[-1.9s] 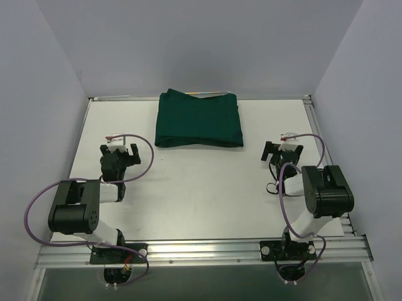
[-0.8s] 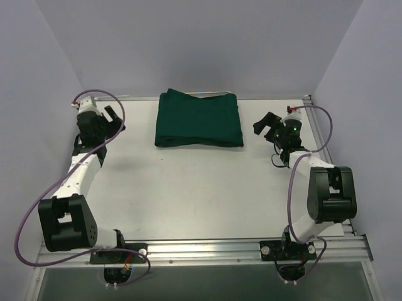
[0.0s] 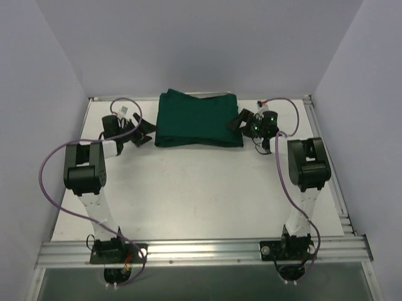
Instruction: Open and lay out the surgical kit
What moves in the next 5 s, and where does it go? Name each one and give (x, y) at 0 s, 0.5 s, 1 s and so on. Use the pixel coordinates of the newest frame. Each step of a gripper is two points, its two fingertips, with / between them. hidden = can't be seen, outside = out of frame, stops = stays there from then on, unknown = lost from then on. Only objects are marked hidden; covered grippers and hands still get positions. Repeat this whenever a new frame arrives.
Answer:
dark green surgical drape: (199, 120) (200, 119) (202, 124) (199, 143) (197, 147) stops
wire mesh instrument tray: (199, 117) (200, 116) (202, 120) (199, 137) (197, 142) stops
left gripper: (135, 114)/(156, 128) (147, 109)/(167, 125) (152, 117)/(168, 132) (151, 134)/(163, 151) (146, 133)/(160, 154) (111, 138)/(134, 155) (85, 158)/(113, 170) (90, 154)/(116, 170) (93, 151)/(118, 168) (98, 148)/(123, 165) (108, 143)/(133, 161)
right gripper: (227, 126)/(245, 110) (229, 125)/(246, 108) (234, 131)/(248, 115) (234, 150)/(248, 132) (219, 157)/(230, 137) (186, 161)/(188, 145) (147, 160)/(160, 176) (139, 156)/(154, 173) (139, 158)/(153, 174) (146, 154)/(158, 168) (167, 140)/(173, 151)

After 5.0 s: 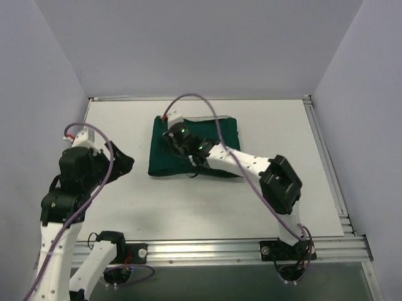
dark green surgical drape: (195, 147) (218, 149) (235, 150) (235, 150) (235, 150) (235, 150) (235, 150) (235, 150) (235, 150) (235, 150) (214, 147)
left gripper: (109, 142)/(133, 161) (180, 139)/(188, 163) (230, 143)/(227, 169) (229, 136)/(231, 166) (230, 137)/(232, 166) (230, 142)/(232, 167) (229, 143)/(231, 166) (221, 150)/(223, 164) (217, 149)/(219, 161) (223, 154)/(224, 164) (158, 144)/(159, 153)
right gripper: (168, 139)/(174, 150) (263, 145)/(295, 139) (292, 130)/(338, 127) (286, 129)/(337, 123) (284, 130)/(337, 123) (284, 130)/(336, 124) (284, 130)/(336, 124) (283, 130)/(336, 124) (281, 131)/(332, 123) (281, 132)/(331, 124) (270, 129)/(309, 128)

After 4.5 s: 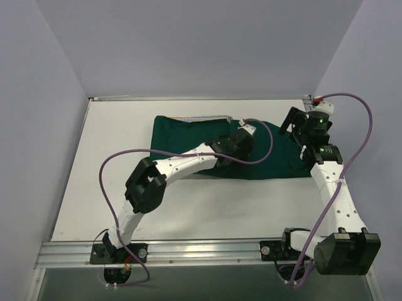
dark green surgical drape: (235, 150) (213, 147) (192, 143) (191, 153) stops
left gripper: (224, 154)/(224, 164) (154, 143)/(155, 152) (84, 132)/(86, 140) (63, 122)/(81, 142) (129, 133)/(105, 147) (145, 144)/(120, 157) (147, 144)/(123, 156) (148, 145)/(123, 157) (148, 145)/(123, 157) (147, 146)/(122, 157) (139, 144)/(113, 155)
right gripper: (281, 132)/(331, 124) (270, 129)/(308, 129) (259, 125)/(285, 133) (239, 124)/(262, 134) (244, 124)/(267, 136) (242, 114)/(260, 126) (236, 115)/(253, 127) (233, 117)/(249, 127) (234, 118)/(244, 127) (238, 121)/(243, 126) (250, 132)/(256, 138)

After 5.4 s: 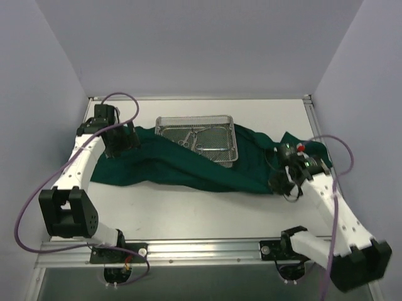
dark green surgical drape: (199, 160) (206, 171) (206, 171) (206, 171) (206, 171) (206, 171) (204, 172) (193, 176) stops
left gripper: (138, 145)/(111, 157) (135, 152)/(106, 165) (137, 127)/(111, 138) (152, 124)/(128, 131) (153, 133)/(136, 144) (149, 143)/(141, 151) (127, 158)/(122, 165) (108, 191)/(98, 211) (130, 167)/(108, 187) (132, 164)/(112, 179) (134, 169)/(122, 180)
right gripper: (271, 184)/(276, 191) (266, 200)/(293, 219) (254, 161)/(280, 173) (250, 161)/(276, 172) (260, 158)/(287, 171) (262, 154)/(289, 168) (245, 148)/(271, 157) (224, 156)/(252, 159) (245, 147)/(272, 157) (253, 138)/(280, 151) (256, 141)/(284, 154)

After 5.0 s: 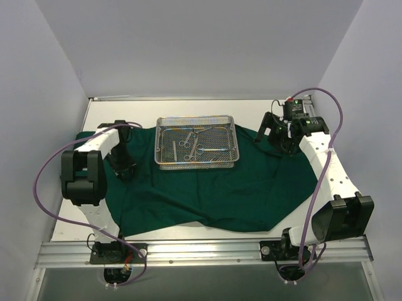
dark green surgical drape: (193, 176) (193, 176) (192, 177) (189, 178) (185, 180) (185, 180) (185, 180) (185, 180) (185, 180) (185, 180) (188, 181)
left gripper: (134, 169)/(122, 180) (126, 171)/(121, 176) (87, 185)/(81, 192) (68, 192)/(64, 198) (71, 185)/(26, 213) (134, 154)/(110, 169) (136, 149)/(112, 162) (137, 145)/(111, 156) (138, 141)/(110, 151) (139, 140)/(113, 149) (141, 139)/(114, 149)
right gripper: (256, 141)/(285, 154) (255, 142)/(283, 154) (224, 147)/(253, 151) (206, 151)/(234, 154) (212, 147)/(239, 151) (254, 136)/(279, 144) (261, 137)/(281, 146) (266, 138)/(281, 149) (277, 141)/(286, 152) (310, 155)/(317, 161) (327, 174)/(364, 176)

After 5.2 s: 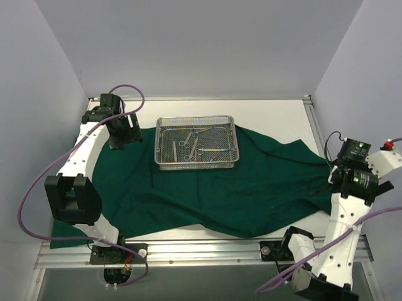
dark green surgical drape: (191, 182) (191, 182) (191, 182) (191, 182) (191, 181) (192, 180) (193, 178) (193, 178) (193, 176) (193, 171) (193, 171)
left gripper: (141, 139)/(114, 149) (139, 139)/(111, 149) (135, 143)/(107, 154) (128, 143)/(101, 156) (122, 139)/(99, 152) (112, 133)/(100, 141) (114, 136)/(107, 142) (117, 135)/(110, 140) (123, 129)/(116, 133) (126, 119)/(118, 124) (121, 119)/(113, 124)
right gripper: (328, 186)/(392, 186) (309, 146)/(320, 157) (287, 139)/(298, 146) (291, 135)/(300, 142) (295, 134)/(301, 140) (297, 121)/(304, 126) (297, 114)/(306, 120) (290, 121)/(302, 127) (285, 126)/(297, 132) (291, 112)/(299, 120) (290, 111)/(298, 119)

